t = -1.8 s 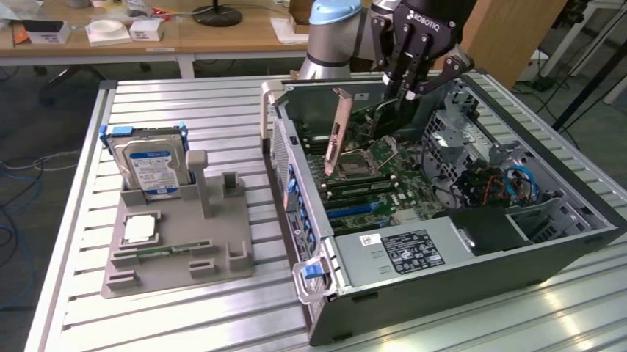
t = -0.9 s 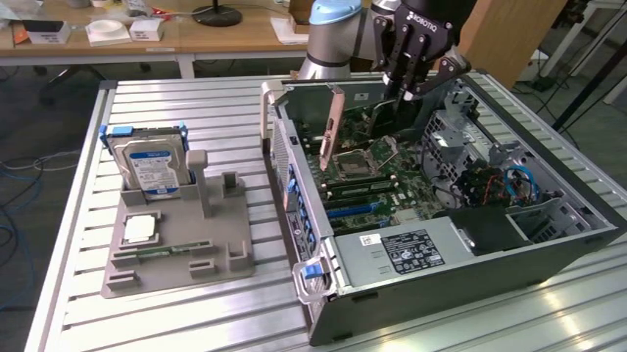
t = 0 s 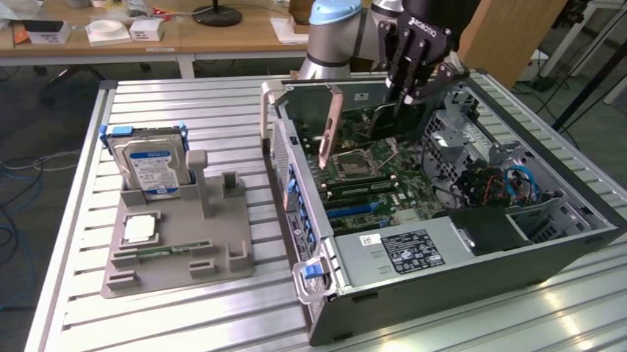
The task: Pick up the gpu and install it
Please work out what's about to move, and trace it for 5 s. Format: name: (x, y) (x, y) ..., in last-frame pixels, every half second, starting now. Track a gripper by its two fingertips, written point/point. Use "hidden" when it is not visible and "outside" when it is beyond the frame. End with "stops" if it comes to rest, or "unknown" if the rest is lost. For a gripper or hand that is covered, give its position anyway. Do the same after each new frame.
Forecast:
graphics card with metal bracket: (370, 122) (372, 125) (372, 127) (371, 129) (371, 131) (371, 136) (370, 140) (369, 142) (368, 143) (367, 146) (367, 150)
gripper: (390, 108)/(397, 115) (392, 111)/(399, 118) (391, 114)/(398, 121) (390, 117)/(396, 124) (392, 120)/(397, 127) (391, 125)/(396, 132) (389, 129)/(394, 137) (389, 130)/(394, 137) (389, 131)/(394, 139) (388, 136)/(393, 143) (387, 140)/(392, 147)

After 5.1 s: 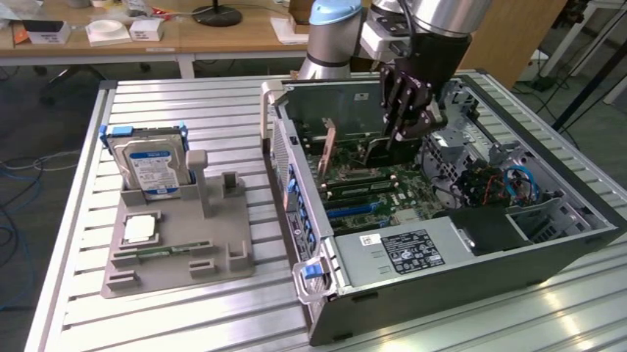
graphics card with metal bracket: (366, 151) (366, 154) (365, 158) (364, 161) (364, 164) (363, 168) (361, 172) (359, 176) (359, 178) stops
gripper: (387, 141)/(391, 148) (385, 144)/(390, 151) (384, 148)/(389, 156) (383, 152)/(387, 159) (383, 155)/(387, 162) (381, 158)/(386, 166) (379, 163)/(383, 170) (377, 166)/(381, 174) (375, 168)/(379, 175) stops

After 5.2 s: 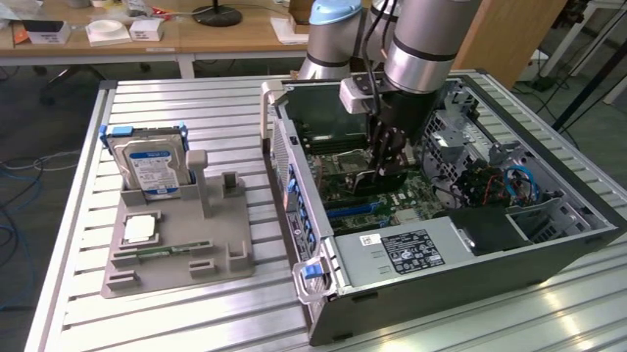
graphics card with metal bracket: (356, 182) (352, 185) (350, 187) (348, 188) (347, 190) (346, 190) (346, 191) (345, 191) (345, 192) (348, 192) (350, 193)
gripper: (373, 173)/(377, 180) (370, 176)/(374, 183) (367, 178)/(371, 185) (366, 180)/(370, 187) (365, 181)/(369, 189) (364, 182)/(368, 189) (363, 183)/(366, 190) (362, 183)/(366, 190) (363, 183)/(367, 190) (367, 183)/(371, 190) (368, 185)/(372, 192)

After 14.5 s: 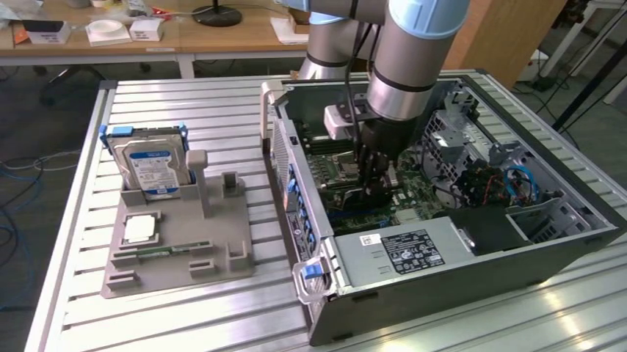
gripper: (361, 191)/(365, 198) (361, 191)/(364, 198) (360, 192)/(363, 199) (360, 192)/(363, 199) (360, 192)/(363, 199) (358, 189)/(365, 202) (357, 184)/(367, 205) (357, 184)/(367, 205) (357, 184)/(367, 205) (358, 181)/(368, 202) (359, 176)/(370, 197)

